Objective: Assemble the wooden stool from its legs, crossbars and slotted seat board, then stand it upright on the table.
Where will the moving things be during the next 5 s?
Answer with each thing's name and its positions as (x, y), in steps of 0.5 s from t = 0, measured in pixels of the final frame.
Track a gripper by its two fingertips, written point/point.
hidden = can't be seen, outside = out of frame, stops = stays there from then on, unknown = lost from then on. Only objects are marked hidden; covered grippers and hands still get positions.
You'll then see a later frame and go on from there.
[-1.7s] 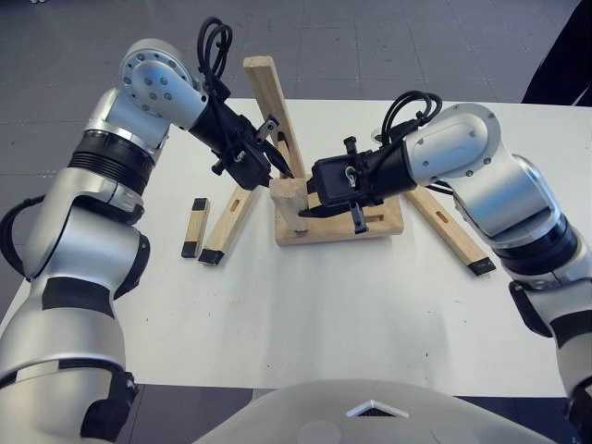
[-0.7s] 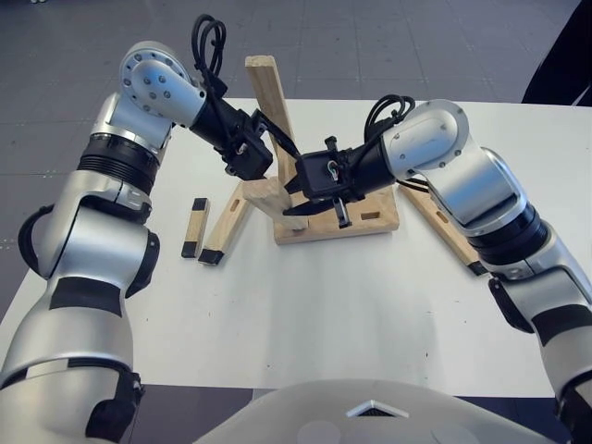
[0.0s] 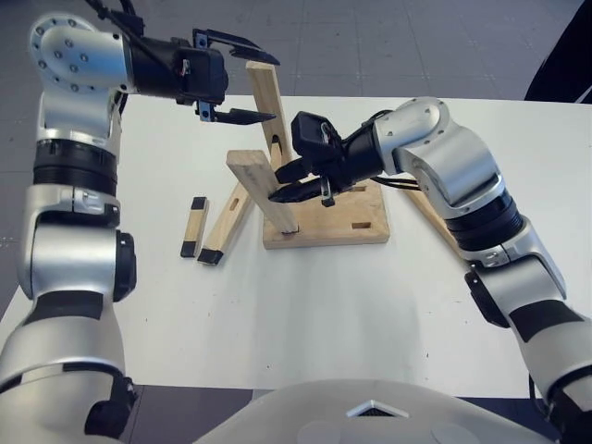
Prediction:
slotted wooden seat board: (325, 214) (329, 212) (333, 210) (333, 210) (331, 229) (322, 245) (323, 245) (328, 241) (342, 228) stops
wooden stool leg: (274, 127) (280, 124) (287, 122) (287, 122) (308, 128) (318, 137) (322, 138) (340, 134) (377, 129) stops
wooden stool leg: (264, 190) (269, 187) (275, 184) (275, 184) (254, 182) (235, 179) (240, 177) (251, 161) (284, 135) stops
short wooden crossbar: (276, 162) (281, 160) (287, 157) (287, 157) (286, 167) (281, 172) (285, 171) (299, 161) (330, 145) stops
left gripper: (280, 64)/(277, 117) (272, 128)/(278, 169) (264, 191)/(280, 222) (266, 198)/(282, 226) (264, 159)/(270, 186) (232, 139)/(241, 171) (254, 213)/(262, 241) (267, 196)/(274, 219) (286, 168)/(291, 187) (148, 0)/(182, 0) outside
right gripper: (268, 198)/(273, 176) (321, 183)/(329, 162) (373, 167)/(386, 148) (376, 172)/(385, 153) (379, 207)/(382, 189) (364, 228)/(368, 208) (349, 207)/(357, 187) (353, 211)/(363, 192) (381, 201)/(395, 183) (389, 188)/(410, 176) (376, 196)/(397, 186)

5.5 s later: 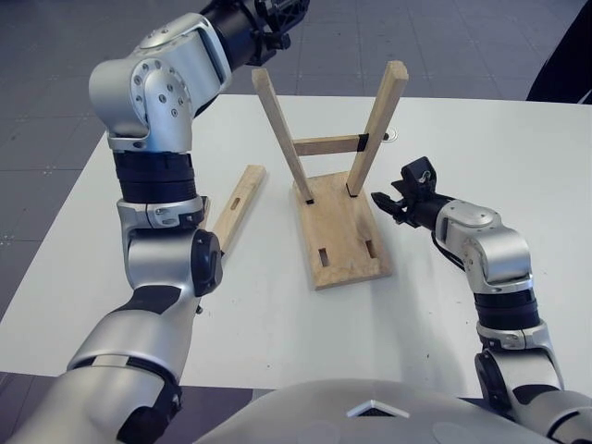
slotted wooden seat board: (342, 228) (342, 228) (348, 236) (352, 241) (352, 241) (353, 241) (354, 241) (352, 240) (342, 234) (335, 229) (335, 229)
wooden stool leg: (377, 129) (377, 129) (385, 134) stops
wooden stool leg: (284, 135) (284, 135) (291, 143) (295, 149) (294, 149) (292, 148) (296, 150) (297, 148) (296, 137) (295, 130) (295, 130)
short wooden crossbar: (330, 145) (330, 145) (337, 151) (341, 154) (341, 155) (339, 155) (342, 155) (342, 154) (340, 149) (340, 144) (340, 144)
left gripper: (296, 0)/(311, 0) outside (276, 0)/(294, 0) outside outside (320, 34)/(332, 39) outside (238, 205)/(255, 211) (274, 200)/(287, 205) (259, 156)/(270, 158) (211, 127)/(221, 127)
right gripper: (371, 194)/(391, 183) (369, 194)/(389, 183) (371, 201)/(391, 189) (374, 205)/(394, 193) (374, 208)/(395, 196) (374, 210)/(393, 198) (381, 206)/(400, 196) (400, 191)/(418, 184) (381, 213)/(394, 204) (393, 183)/(406, 178) (441, 149)/(454, 148)

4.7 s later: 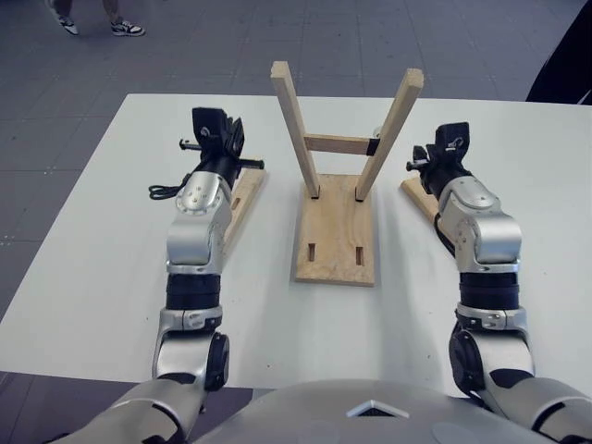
slotted wooden seat board: (335, 229) (335, 229) (332, 228) (346, 221) (354, 219) (341, 220) (333, 220) stops
wooden stool leg: (388, 135) (388, 135) (394, 139) (383, 125) (373, 115) (373, 121) stops
wooden stool leg: (295, 130) (295, 130) (318, 113) (311, 122) (296, 136) (290, 130) stops
short wooden crossbar: (340, 144) (340, 144) (353, 139) (346, 136) (336, 137) (331, 137) stops
short crossbar with black ends: hidden (195, 228) (195, 228) (195, 228) (195, 228) hidden (195, 228) (197, 227) (190, 227) (232, 169) (340, 157)
left gripper: (229, 117)/(240, 117) (198, 133)/(209, 133) (260, 120)/(271, 121) (291, 153)/(302, 157) (293, 195)/(304, 199) (264, 165)/(276, 169) (200, 196)/(217, 197) (181, 237)/(198, 237) (180, 242)/(192, 241) (217, 202)/(228, 204) (314, 191)/(323, 195)
right gripper: (414, 147)/(428, 145) (458, 151)/(472, 149) (433, 152)/(447, 149) (410, 151)/(424, 148) (400, 188)/(415, 185) (400, 191)/(414, 187) (407, 187)/(421, 184) (406, 196)/(419, 192) (404, 196)/(416, 192) (398, 180)/(410, 180) (370, 127)/(364, 150)

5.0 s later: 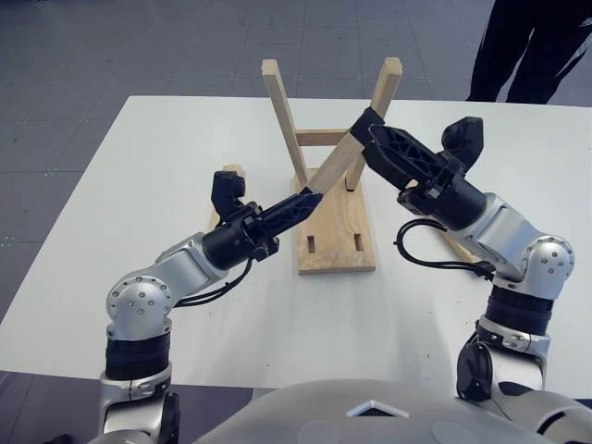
short crossbar with black ends: (340, 157) (349, 152) (357, 146) (426, 155) (466, 175) (468, 189) (475, 198) (475, 204) (456, 195) (445, 192) (443, 192)
wooden stool leg: (448, 227) (448, 227) (448, 227) (448, 227) (448, 227) (452, 229) (458, 232) (455, 232) (439, 226) (432, 224) (432, 224)
left gripper: (314, 191)/(323, 195) (316, 190)/(325, 194) (317, 190)/(327, 194) (301, 184)/(312, 187) (303, 180)/(313, 182) (312, 181)/(323, 182) (313, 182)/(324, 183) (312, 182)/(323, 183) (311, 182)/(322, 183) (310, 183)/(321, 185) (303, 187)/(314, 189)
right gripper: (370, 127)/(364, 150) (367, 121)/(362, 138) (363, 115)/(361, 127) (423, 132)/(428, 136) (461, 159)/(472, 159) (463, 175)/(476, 173) (470, 186)/(484, 184) (472, 193)/(486, 192) (451, 184)/(465, 182) (432, 189)/(456, 186) (463, 114)/(505, 103)

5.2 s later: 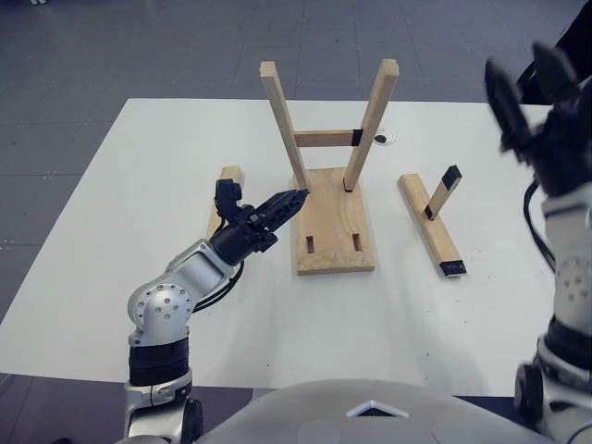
short crossbar with black ends: (443, 192) (445, 192) (445, 192) (445, 192) (445, 192) (446, 193) (447, 193) (448, 193) (445, 194) (504, 114) hidden
wooden stool leg: (432, 224) (434, 224) (434, 224) (434, 224) (434, 224) (433, 224) (433, 224) (432, 224) (432, 224) (468, 148) (480, 41)
left gripper: (298, 190)/(309, 191) (301, 190)/(312, 191) (302, 192)/(314, 193) (302, 195)/(313, 196) (301, 195)/(312, 196) (301, 200)/(312, 201) (302, 205)/(313, 206) (298, 205)/(309, 206) (300, 203)/(311, 203) (302, 186)/(313, 187) (316, 160)/(327, 156)
right gripper: (489, 59)/(537, 43) (475, 62)/(499, 71) (436, 98)/(463, 97) (432, 94)/(458, 95) outside outside (512, 13)/(539, 21) (451, 210)/(474, 209) (429, 246)/(454, 241) (459, 181)/(488, 183) (474, 86)/(507, 93)

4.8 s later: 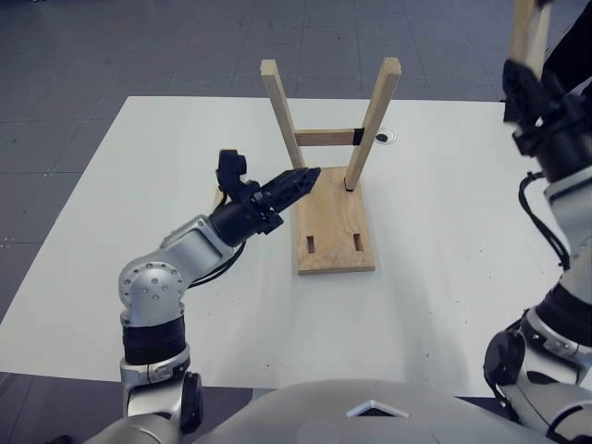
short crossbar with black ends: hidden hidden (412, 28) (402, 32) (406, 30) (392, 50) (390, 45) (387, 42) (372, 97) (356, 159) (352, 183)
wooden stool leg: (527, 28) (409, 61) (326, 86) (318, 91) (323, 88) (294, 101) (291, 97) (293, 93) (288, 118) (283, 149) (289, 172)
left gripper: (309, 168)/(321, 168) (327, 146)/(336, 138) (350, 142)/(361, 135) (348, 145)/(358, 139) (351, 142)/(362, 135) (354, 138)/(361, 125) (354, 138)/(359, 122) (351, 133)/(357, 119) (334, 154)/(341, 158) (316, 179)/(326, 201) (308, 190)/(325, 216)
right gripper: (508, 61)/(545, 73) (423, 123)/(449, 122) (360, 165)/(381, 154) (352, 165)/(373, 154) (353, 163)/(375, 152) (342, 186)/(363, 169) (339, 181)/(361, 166) (339, 177)/(361, 162) (353, 196)/(370, 181) (369, 221)/(382, 207) (376, 247)/(389, 233)

